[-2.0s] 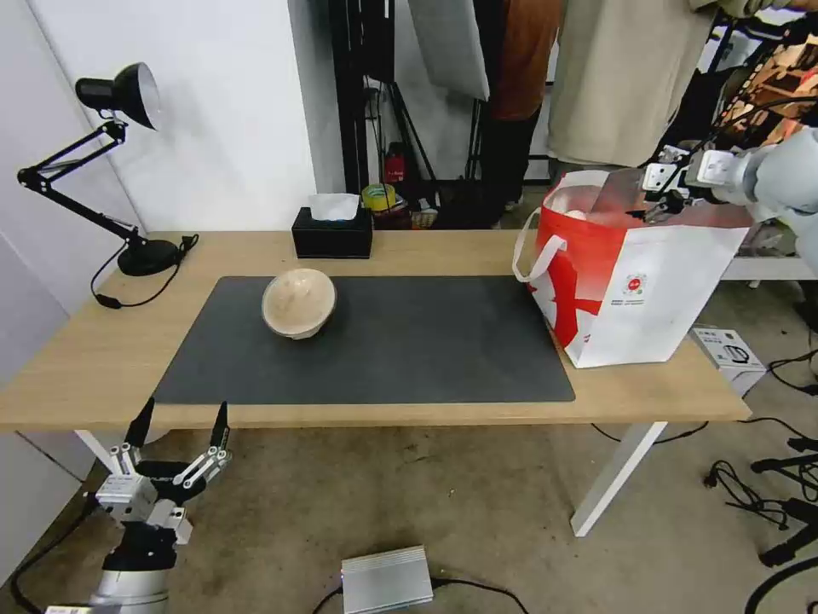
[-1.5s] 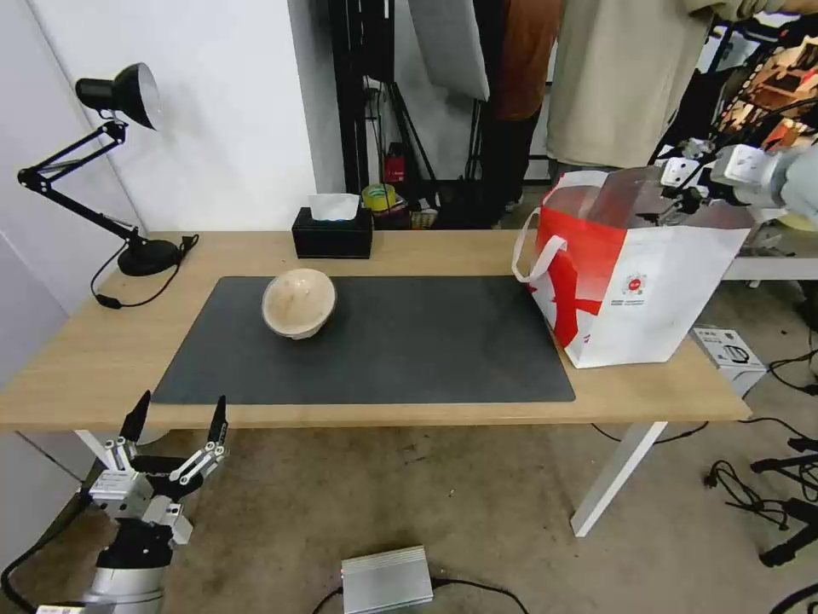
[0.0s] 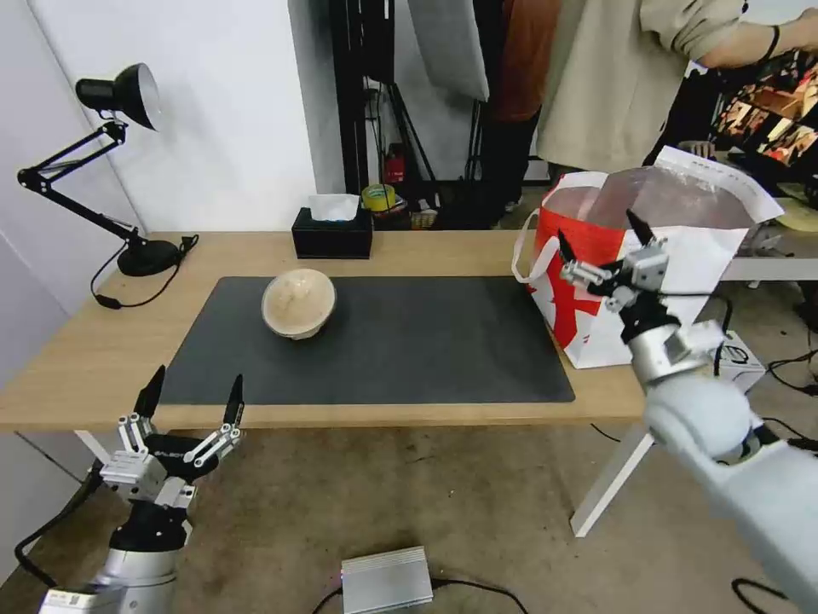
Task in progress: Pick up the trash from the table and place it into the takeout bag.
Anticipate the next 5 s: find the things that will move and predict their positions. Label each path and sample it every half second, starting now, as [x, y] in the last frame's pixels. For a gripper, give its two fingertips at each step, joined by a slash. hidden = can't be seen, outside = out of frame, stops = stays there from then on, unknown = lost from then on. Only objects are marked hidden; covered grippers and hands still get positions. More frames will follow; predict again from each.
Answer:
robot's left gripper: [161, 372]/[240, 381] [156, 365]/[238, 373] [168, 362]/[248, 371] [167, 361]/[249, 371] [168, 363]/[250, 373] [171, 361]/[252, 372] [186, 346]/[265, 361] [220, 330]/[293, 350] [258, 334]/[316, 364] [268, 317]/[320, 354] [268, 302]/[315, 342]
robot's right gripper: [630, 213]/[561, 232] [618, 256]/[547, 271] [643, 316]/[568, 334] [641, 343]/[565, 359] [654, 345]/[572, 360] [649, 344]/[567, 363] stops

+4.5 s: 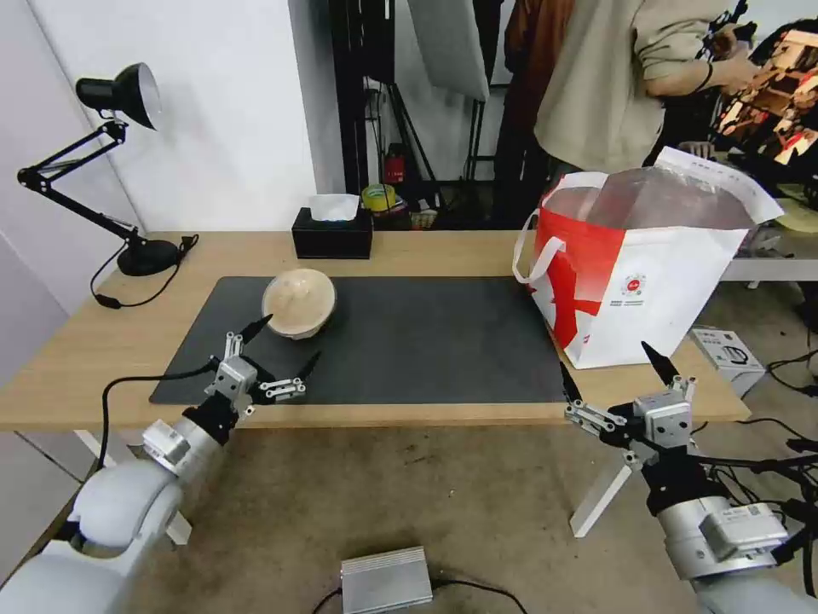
robot's left gripper: [268, 317]/[320, 354] [268, 302]/[315, 342] [286, 307]/[326, 345] [278, 314]/[317, 351] [265, 305]/[305, 341] [260, 303]/[298, 339] [258, 305]/[292, 342] [263, 303]/[295, 340] [259, 292]/[292, 329] [262, 290]/[294, 327] [273, 298]/[293, 321]

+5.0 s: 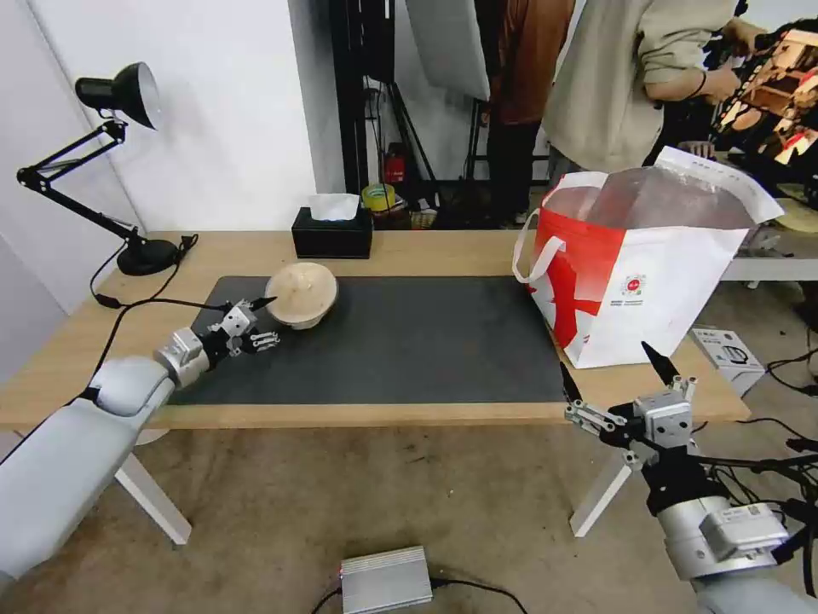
beige paper bowl: [302, 296] [290, 288] [290, 289] [291, 280] [280, 252] [289, 211] [320, 165] [382, 124] [442, 128] [501, 133] [553, 139]
robot's left gripper: [273, 298]/[293, 321] [283, 310]/[286, 313] [286, 314]/[286, 314] [285, 302]/[285, 302] [271, 279]/[271, 279] [269, 239]/[269, 239] [302, 192]/[302, 192] [369, 157]/[369, 157] [459, 142]/[459, 142] [506, 162]/[506, 163] [532, 184]/[532, 184]

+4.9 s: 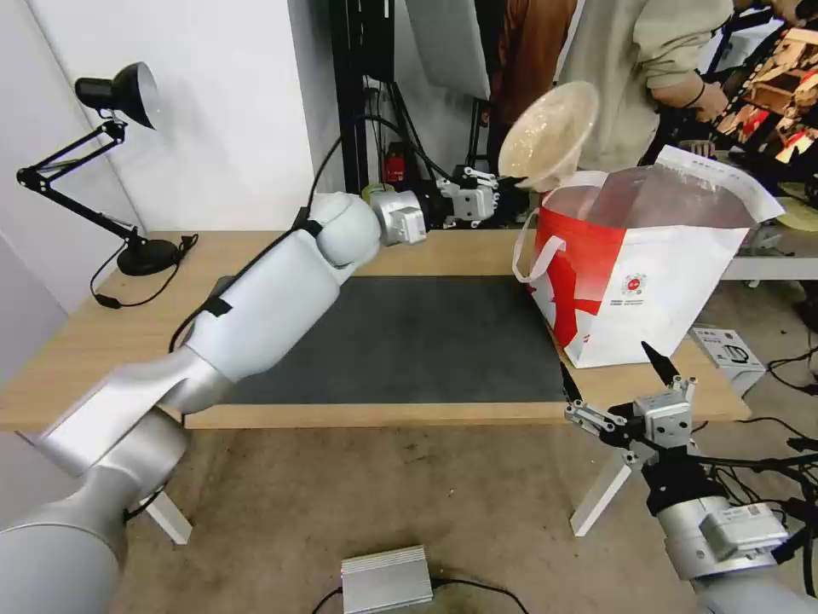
beige paper bowl: [548, 137] [573, 146] [597, 155] [598, 159] [591, 173] [588, 186] [593, 197] [592, 202] [596, 200] [593, 206] [585, 217]
robot's left gripper: [528, 183]/[528, 183] [545, 194]/[545, 194] [567, 197]/[567, 197] [569, 197]/[569, 197] [560, 207]/[560, 207] [557, 218]/[557, 218] [562, 213]/[556, 225] [571, 189]/[549, 235] [574, 173]/[551, 228] [577, 158]/[557, 215] [584, 128]/[569, 190]

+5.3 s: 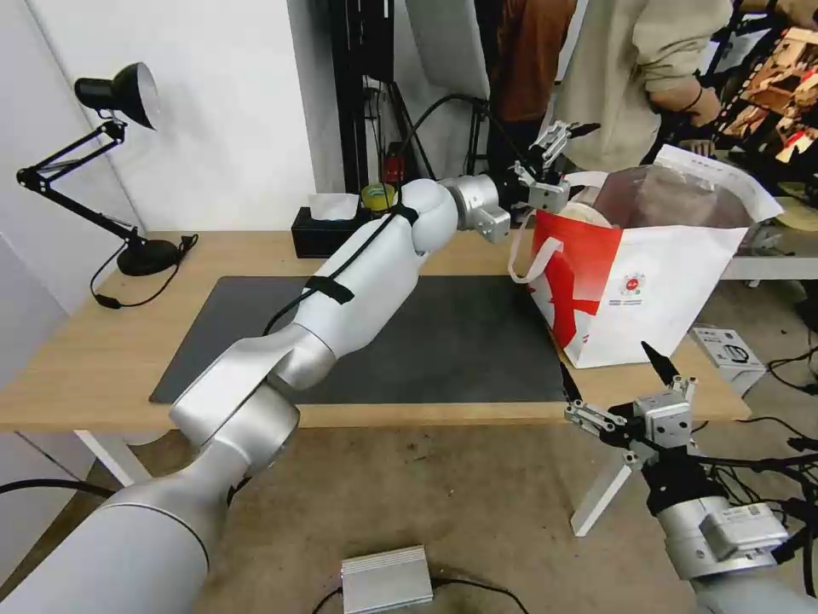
robot's left gripper: [594, 124]/[580, 188] [605, 70]/[602, 146] outside/[484, 31] [328, 19]/[395, 44] [226, 47]/[300, 68] [189, 148]/[265, 167] [185, 240]/[261, 251] [196, 294]/[273, 303] [207, 332]/[286, 343] [218, 360]/[296, 375] [212, 369]/[288, 387]

